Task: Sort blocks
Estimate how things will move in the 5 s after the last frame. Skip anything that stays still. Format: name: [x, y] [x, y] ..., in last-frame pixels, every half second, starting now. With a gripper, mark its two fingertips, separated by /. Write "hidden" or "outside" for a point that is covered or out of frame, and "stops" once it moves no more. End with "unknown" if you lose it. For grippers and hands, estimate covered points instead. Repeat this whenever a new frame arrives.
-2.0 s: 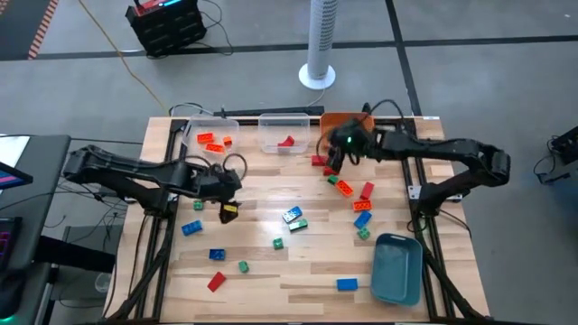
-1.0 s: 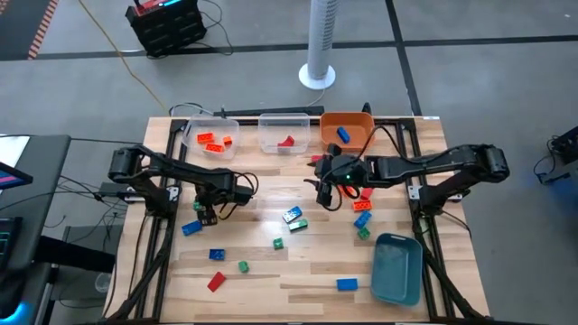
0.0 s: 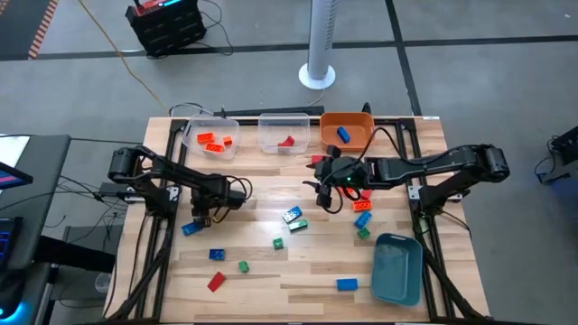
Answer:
small green block: hidden hidden [234, 185] [256, 176] [273, 152] [277, 150] [282, 135] [291, 123] [292, 120] stops
robot's left gripper: [194, 201]/[194, 208] [219, 185]/[220, 192] [231, 183]/[234, 191] [256, 171]/[257, 180] [277, 151]/[279, 158] [280, 153]/[283, 157] [286, 138]/[289, 139] [299, 129]/[299, 128] stops
robot's right gripper: [304, 181]/[307, 167] [318, 174]/[322, 160] [342, 173]/[347, 159] [340, 163]/[346, 151] [336, 117]/[343, 107] [341, 129]/[346, 119] [314, 137]/[315, 122] [309, 135]/[310, 114] [305, 133]/[305, 112] [292, 132]/[293, 111] [286, 131]/[286, 110]

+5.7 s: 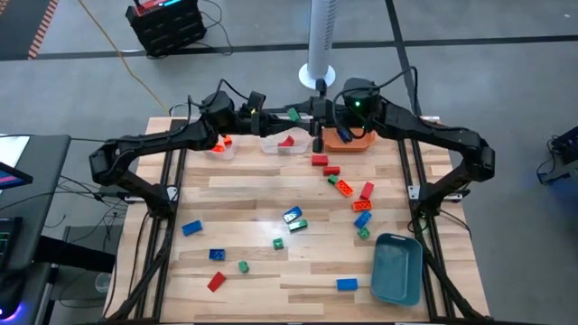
small green block: [294, 115] hidden hidden hidden [388, 286] stops
red block: [367, 190] hidden hidden [367, 190] [367, 190] [367, 190] [367, 190] [366, 191] [366, 191] [346, 173] [321, 151]
robot's left gripper: [298, 123]/[296, 123] [280, 124]/[284, 129] [276, 130]/[279, 136] [264, 130]/[267, 139] [259, 133]/[264, 141] [257, 129]/[266, 133] [259, 126]/[267, 136] [253, 130]/[260, 142] [253, 129]/[260, 142] [252, 129]/[259, 142] [267, 143]/[267, 154]
robot's right gripper: [287, 121]/[288, 110] [345, 173]/[346, 166] [377, 242]/[380, 236] [397, 277]/[403, 271] [390, 266]/[400, 257] [377, 192]/[392, 189] [362, 184]/[377, 185] [358, 193]/[373, 196] [358, 188]/[373, 190] [360, 191]/[366, 191] [319, 143]/[323, 141]

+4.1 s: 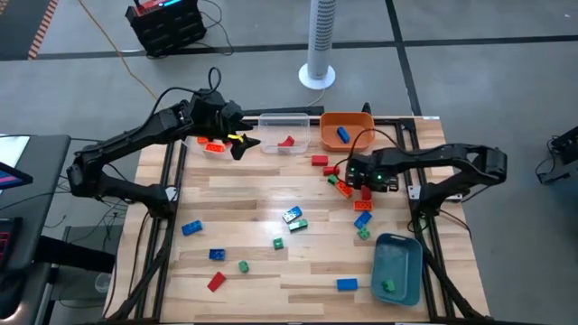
red block: [366, 191] [341, 169] [316, 146] [291, 124] [282, 127] [275, 129] [275, 127] [277, 125] [279, 130] [280, 137] [280, 136]
robot's left gripper: [253, 129]/[260, 142] [251, 132]/[258, 145] [272, 143]/[272, 154] [282, 142]/[279, 153] [285, 139]/[284, 148] [285, 140]/[284, 145] [281, 137]/[282, 142] [277, 137]/[281, 139] [270, 132]/[279, 139] [269, 121]/[275, 133] [244, 134]/[251, 145]
robot's right gripper: [358, 189]/[372, 191] [357, 187]/[362, 187] [314, 135]/[317, 133] [286, 127]/[288, 122] [271, 134]/[272, 129] [271, 139]/[273, 133] [285, 134]/[291, 123] [310, 139]/[319, 129] [305, 151]/[314, 140] [322, 174]/[332, 163] [331, 183]/[341, 173]

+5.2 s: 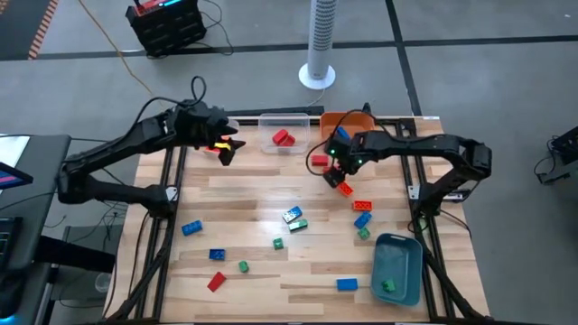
robot's left gripper: [238, 132]/[245, 143] [239, 132]/[246, 143] [239, 133]/[246, 144] [239, 133]/[246, 144] [238, 134]/[245, 145] [238, 134]/[245, 145] [239, 135]/[245, 146] [250, 138]/[255, 149] [246, 139]/[250, 151] [243, 132]/[247, 144] [240, 135]/[245, 147]
robot's right gripper: [332, 178]/[343, 170] [330, 190]/[341, 182] [325, 186]/[335, 178] [320, 181]/[331, 173] [322, 185]/[329, 179] [323, 185]/[326, 181] [351, 211]/[355, 208] [385, 260]/[388, 255] [390, 278]/[400, 268] [366, 222]/[379, 214] [355, 208]/[361, 194]

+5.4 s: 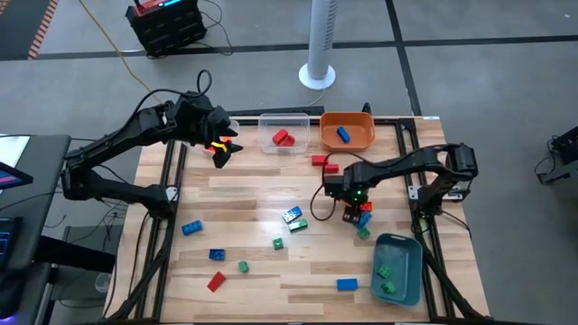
orange block: [362, 205] [363, 206] hidden [303, 126] [281, 119] [268, 122] [249, 111] [239, 120] [231, 134] stops
robot's left gripper: [237, 136]/[242, 148] [237, 135]/[242, 148] [234, 135]/[239, 147] [265, 142]/[266, 155] [279, 133]/[279, 146] [280, 130]/[281, 139] [263, 117]/[264, 122] [223, 127]/[230, 130] [217, 140]/[223, 143] [211, 165]/[214, 173] [190, 212]/[196, 223]
robot's right gripper: [355, 212]/[359, 198] [359, 211]/[362, 200] [347, 193]/[349, 188] [299, 130]/[301, 126] [277, 124]/[279, 118] [265, 129]/[267, 122] [279, 126]/[284, 112] [291, 137]/[298, 123] [291, 145]/[297, 130] [305, 166]/[310, 152] [306, 163]/[308, 146]

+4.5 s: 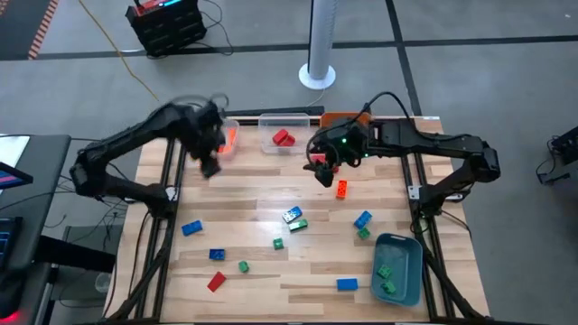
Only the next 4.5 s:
blue block: [191, 227] [191, 227] [191, 227] [192, 229] [193, 230] hidden [293, 129] [312, 115] [318, 115] [328, 120]
robot's left gripper: [211, 165]/[214, 173] [190, 212]/[196, 223] [187, 217]/[194, 231] [185, 222]/[190, 234] [202, 223]/[206, 229] [262, 176]/[266, 180] [295, 127]/[299, 129] [320, 115]/[324, 118] [324, 119]/[328, 123] [305, 119]/[317, 127]
robot's right gripper: [305, 166]/[310, 152] [306, 163]/[308, 146] [305, 176]/[305, 159] [305, 175]/[305, 157] [313, 166]/[315, 149] [318, 155]/[321, 140] [314, 142]/[321, 125] [317, 134]/[326, 118] [318, 127]/[324, 116] [328, 128]/[330, 123]

